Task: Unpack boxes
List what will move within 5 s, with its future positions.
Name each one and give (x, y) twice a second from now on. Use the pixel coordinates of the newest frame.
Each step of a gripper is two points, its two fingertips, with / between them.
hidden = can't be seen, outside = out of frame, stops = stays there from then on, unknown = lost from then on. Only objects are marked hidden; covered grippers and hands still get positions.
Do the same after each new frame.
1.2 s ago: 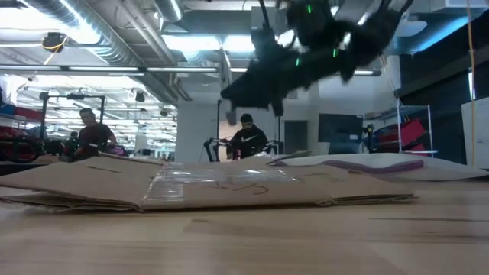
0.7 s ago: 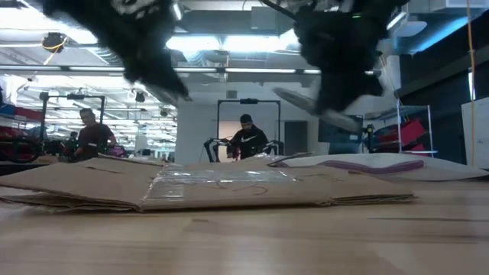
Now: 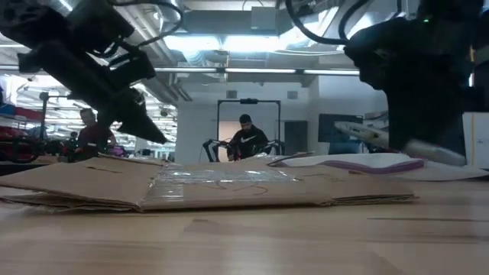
gray utility knife: (400, 144) (430, 169) (433, 180) (431, 182) stops
robot's left gripper: (165, 142)/(165, 142) (168, 148)/(168, 148) (169, 157)/(169, 157) (166, 165)/(166, 165) (195, 82)/(195, 82) outside outside (109, 25)/(109, 25) (116, 36)/(116, 36) (133, 50)/(133, 50) (135, 63)/(135, 63)
robot's right gripper: (397, 150)/(409, 155) (430, 172)/(443, 178) (422, 169)/(445, 180) (330, 140)/(338, 143) (238, 51)/(239, 51) outside outside outside (382, 27)/(382, 28) (382, 28)/(382, 28) (375, 55)/(375, 55)

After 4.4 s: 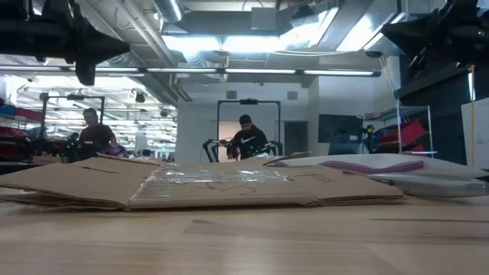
robot's left gripper: (132, 49)/(132, 49) (135, 63)/(135, 63) (134, 81)/(134, 81) (137, 81)/(137, 81) (132, 72)/(132, 72) (129, 68)/(129, 68) stops
robot's right gripper: (382, 28)/(382, 28) (377, 44)/(377, 44) (374, 75)/(374, 75) (374, 75)/(374, 75) (377, 72)/(377, 72) (379, 69)/(379, 69) (380, 74)/(380, 74) stops

